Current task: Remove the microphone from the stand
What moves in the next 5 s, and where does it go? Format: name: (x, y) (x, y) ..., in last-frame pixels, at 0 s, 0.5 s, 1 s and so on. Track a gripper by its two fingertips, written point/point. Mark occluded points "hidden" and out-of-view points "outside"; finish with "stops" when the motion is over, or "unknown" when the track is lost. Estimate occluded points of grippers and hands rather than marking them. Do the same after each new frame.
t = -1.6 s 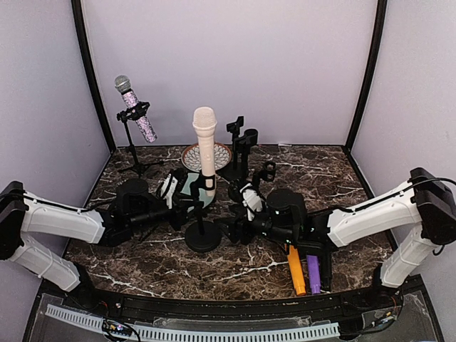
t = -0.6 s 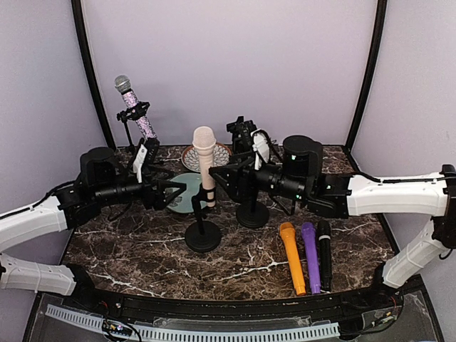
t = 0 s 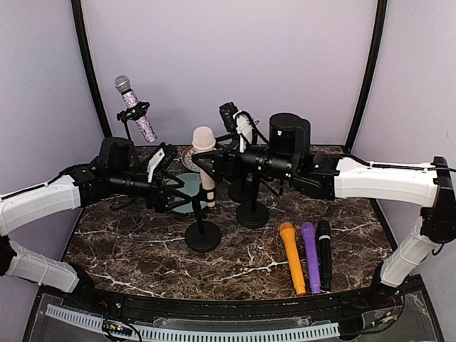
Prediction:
pale pink microphone: (206, 164) (206, 164) (207, 163) (208, 163) (210, 163) (213, 162) (215, 161) (217, 160) (219, 159) (221, 158) (225, 157)
robot's left gripper: (183, 184)/(190, 200) (195, 195)/(202, 212) (197, 194)/(202, 205) (200, 196)/(202, 200) (201, 195)/(203, 200) (203, 195)/(205, 200) (203, 194)/(206, 199) (204, 193)/(206, 198) (205, 192)/(207, 197) stops
robot's right gripper: (193, 159)/(211, 144) (190, 151)/(204, 139) (191, 149)/(202, 140) (191, 149)/(203, 140) (196, 147)/(207, 138) (198, 144)/(212, 136) (202, 140)/(216, 134) (205, 138)/(219, 133) (207, 137)/(221, 132) (210, 138)/(224, 132) (216, 139)/(228, 132)

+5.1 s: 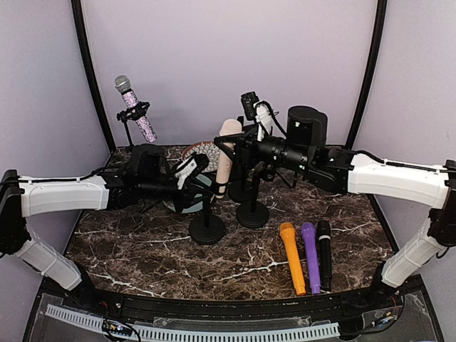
pale pink microphone: (226, 156) (228, 154) (243, 117) (272, 142) (303, 185) (283, 237) (273, 256) (278, 256) (280, 255) (273, 256) (262, 259)
robot's left gripper: (208, 192)/(210, 197) (208, 191)/(211, 197) (208, 191)/(210, 196) (207, 191)/(210, 196) (206, 189)/(209, 193) (196, 185)/(206, 196) (176, 189)/(190, 199) (175, 206)/(187, 216) (175, 204)/(188, 213) (175, 203)/(188, 212) (165, 196)/(179, 201)
robot's right gripper: (217, 139)/(229, 132) (220, 138)/(231, 131) (244, 88)/(254, 83) (269, 88)/(282, 85) (293, 161)/(306, 160) (267, 211)/(279, 213) (258, 234)/(271, 236) (261, 232)/(275, 234) (265, 231)/(280, 232) (262, 227)/(280, 227) (266, 196)/(284, 199)

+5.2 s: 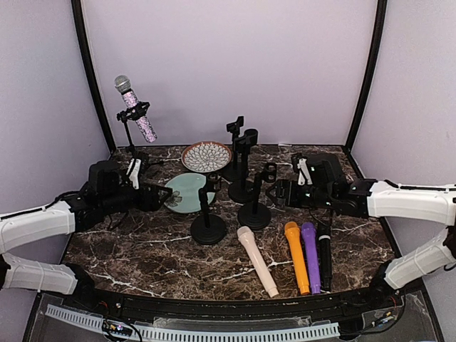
pale pink microphone: (257, 260) (263, 259) (269, 257) stops
glittery microphone with silver head: (135, 108) (135, 108) (135, 108) (135, 108) (134, 109) (134, 110) (146, 121) (143, 126) (136, 132) (142, 146) (153, 156)
black tripod microphone stand: (133, 146) (133, 146) (133, 146) (133, 146) (132, 147) (132, 148) (138, 158) (136, 166) (132, 176) (140, 193) (152, 203)
robot's left gripper: (155, 187)/(170, 191) (115, 168)/(129, 165) (118, 143)/(127, 142) (124, 133)/(130, 133) (129, 131)/(131, 132) (127, 132)/(129, 133) (135, 145)/(137, 146) (125, 149)/(128, 150) (128, 165)/(131, 166) (134, 177)/(136, 178) (145, 185)/(147, 186)
robot's right gripper: (268, 191)/(288, 194) (280, 171)/(300, 177) (287, 161)/(305, 168) (291, 158)/(309, 165) (290, 159)/(309, 166) (290, 160)/(309, 167) (294, 147)/(315, 153) (293, 148)/(313, 153) stops

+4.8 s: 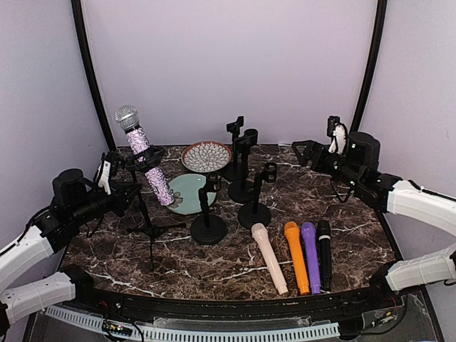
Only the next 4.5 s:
black round-base microphone stand: (207, 216) (215, 217) (219, 217) stops
glittery microphone with silver head: (145, 154) (164, 158) (177, 161) stops
black tripod microphone stand: (144, 202) (162, 204) (173, 205) stops
robot's left gripper: (139, 184)/(141, 185) (156, 184)/(158, 186) (168, 184)/(172, 186) (154, 189)/(171, 198) (147, 200)/(160, 203) (154, 204)/(162, 207) (160, 204)/(166, 208) (162, 206)/(166, 209) stops
robot's right gripper: (294, 144)/(313, 150) (294, 143)/(313, 149) (294, 142)/(313, 148) (292, 142)/(312, 146) (251, 122)/(265, 113) (221, 152)/(230, 140) (213, 156)/(220, 139) (210, 160)/(218, 142) stops

